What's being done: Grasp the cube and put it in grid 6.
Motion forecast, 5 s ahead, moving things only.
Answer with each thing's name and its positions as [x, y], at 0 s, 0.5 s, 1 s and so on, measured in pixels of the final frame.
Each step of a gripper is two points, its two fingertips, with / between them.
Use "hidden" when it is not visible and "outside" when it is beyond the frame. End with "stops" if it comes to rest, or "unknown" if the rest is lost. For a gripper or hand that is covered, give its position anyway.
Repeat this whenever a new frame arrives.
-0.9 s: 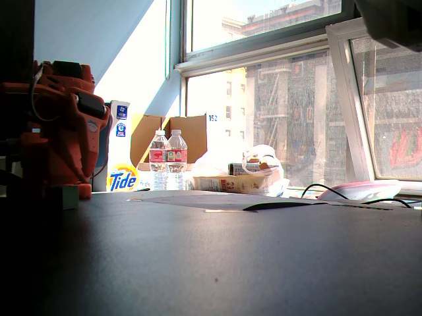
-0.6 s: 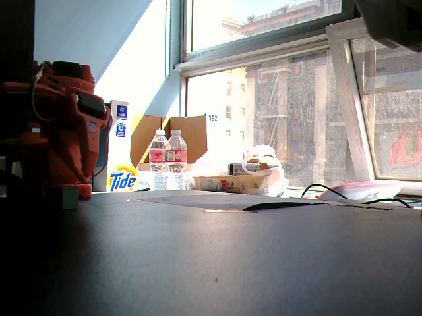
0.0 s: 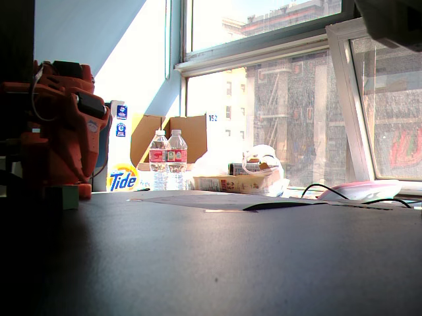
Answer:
small green cube: [62, 197] [62, 197] [62, 197] [62, 197] [62, 197] [55, 198] [62, 195] [105, 187] [149, 179] [178, 178] [186, 187]
orange robot gripper: [86, 183]/[88, 179] [86, 183]/[88, 179] [84, 188]/[88, 182] [63, 167]/[93, 160] [47, 172]/[95, 162] [42, 200]/[82, 192] [56, 201]/[81, 199] [98, 194]/[122, 190] [140, 187]/[164, 182] [167, 185]/[194, 179] [172, 193]/[206, 185]

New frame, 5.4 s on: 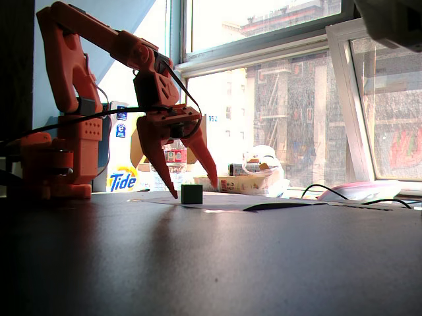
orange robot gripper: [176, 199]/[216, 189] [141, 184]/[163, 176] [106, 169]/[109, 164] [94, 187]/[97, 183] [91, 191]/[94, 186] stops

